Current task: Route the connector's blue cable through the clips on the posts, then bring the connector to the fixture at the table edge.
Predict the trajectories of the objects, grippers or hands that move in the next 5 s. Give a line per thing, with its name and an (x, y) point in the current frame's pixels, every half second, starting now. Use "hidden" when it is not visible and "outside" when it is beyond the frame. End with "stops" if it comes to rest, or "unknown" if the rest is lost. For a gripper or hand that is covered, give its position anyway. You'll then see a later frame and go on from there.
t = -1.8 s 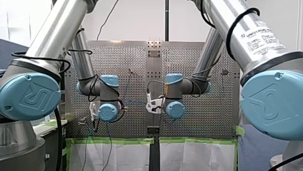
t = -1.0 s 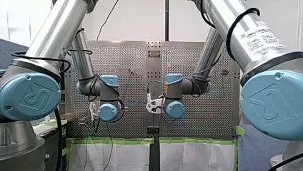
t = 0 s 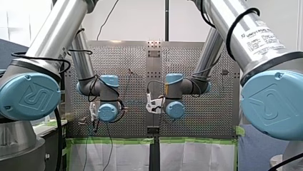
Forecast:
blue cable with connector: (109, 133) (109, 133) (108, 134) (110, 133) (112, 132) (114, 124) (112, 120) (110, 118) (110, 116) (113, 114) (113, 114)
robot's left gripper: (119, 105) (120, 107) (120, 107) (120, 107) (123, 101) (122, 86) (118, 84) (115, 84) (116, 77) (118, 74) (119, 72)
robot's right gripper: (162, 101) (165, 109) (165, 109) (165, 109) (165, 106) (160, 89) (163, 83) (162, 78) (162, 76) (160, 74) (161, 72)

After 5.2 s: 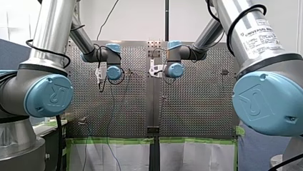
blue cable with connector: (113, 113) (112, 113) (109, 112) (108, 112) (108, 111) (110, 111) (114, 111) (117, 111) (118, 111) stops
robot's left gripper: (118, 72) (119, 74) (118, 72) (119, 72) (118, 72) (118, 73) (119, 75) (120, 74) (124, 74) (125, 74) (124, 70)
robot's right gripper: (161, 72) (163, 72) (164, 71) (166, 71) (169, 71) stops

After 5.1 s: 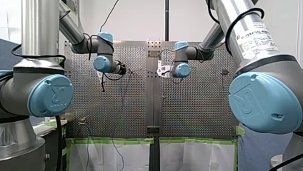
robot's left gripper: (124, 70) (122, 70) (122, 71) (127, 70) (135, 72) (142, 65) (142, 72) (141, 73) (140, 70) (138, 73) (139, 73)

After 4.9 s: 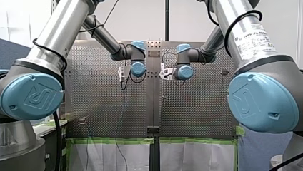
robot's left gripper: (139, 73) (137, 73) (137, 75) (139, 79) (144, 82) (147, 87) (149, 93) (150, 98) (153, 99) stops
robot's right gripper: (171, 75) (171, 75) (172, 77) (173, 82) (173, 84) (174, 87) (175, 91) (177, 92) (179, 93) (183, 94) (183, 96)

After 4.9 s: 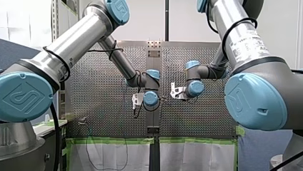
robot's left gripper: (154, 99) (152, 100) (154, 103) (153, 103) (155, 100) (153, 100) (154, 101) (158, 99) (160, 104) (160, 98) (161, 96)

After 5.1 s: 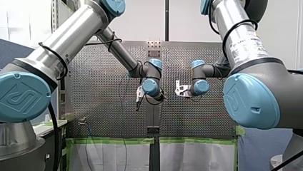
robot's left gripper: (161, 97) (161, 98) (161, 98) (161, 94) (160, 89) (156, 84) (152, 78) (147, 71) (143, 82) (137, 88) (130, 97)
robot's right gripper: (187, 94) (186, 94) (186, 94) (186, 94) (186, 94) (186, 94) (186, 94) (187, 94) (187, 93) (190, 85) (198, 72)

